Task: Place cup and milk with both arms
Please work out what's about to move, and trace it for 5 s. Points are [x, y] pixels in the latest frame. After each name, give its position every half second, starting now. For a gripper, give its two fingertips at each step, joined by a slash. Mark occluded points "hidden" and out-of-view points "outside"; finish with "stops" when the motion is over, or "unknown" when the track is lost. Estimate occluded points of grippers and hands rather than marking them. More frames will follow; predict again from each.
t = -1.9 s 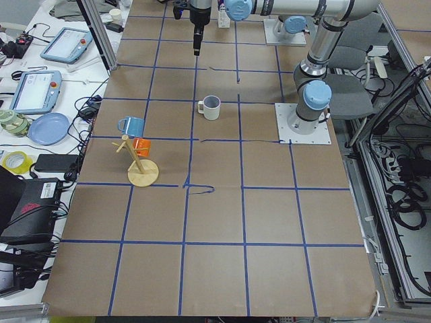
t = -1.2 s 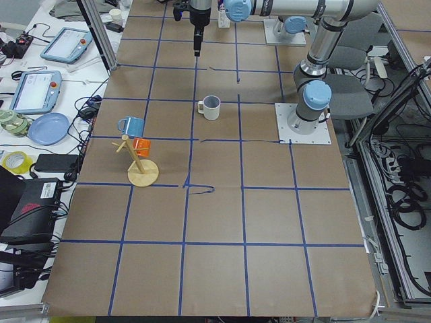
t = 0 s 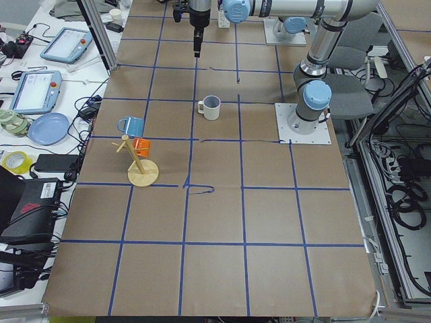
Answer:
white mug: [210, 108] [210, 108] [210, 108] [210, 108] [210, 108] [210, 108] [207, 102] [204, 95] [203, 78] [204, 63] [205, 63]
robot's left gripper: [198, 58]/[199, 45] [198, 58]/[199, 45] [198, 58]/[199, 46] [203, 73]/[204, 60] [211, 95]/[212, 82] [212, 102]/[213, 90] [213, 101]/[213, 97] [207, 94]/[207, 93] [202, 69]/[202, 68] [207, 57]/[207, 56] [209, 59]/[209, 58]

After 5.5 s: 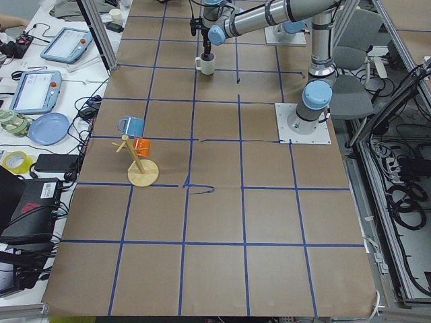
blue and white milk carton: [224, 13] [224, 13] [224, 13] [224, 13] [223, 12] [222, 11] [220, 12] [215, 21] [211, 30] [208, 38] [209, 42]
robot's left gripper: [206, 58]/[205, 49] [198, 63]/[198, 51] [194, 59]/[196, 46] [198, 56]/[199, 43] stops
robot's right gripper: outside outside outside outside [228, 1]/outside [228, 0]/outside outside [208, 2]/outside [204, 20]/[205, 17] [210, 33]/[211, 30] [211, 37]/[212, 34]

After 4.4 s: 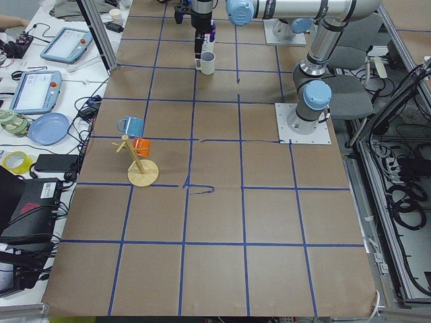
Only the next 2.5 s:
robot's right gripper: [209, 31]/[210, 27] [211, 37]/[212, 34] [209, 34]/[211, 27] [206, 8]/outside outside outside

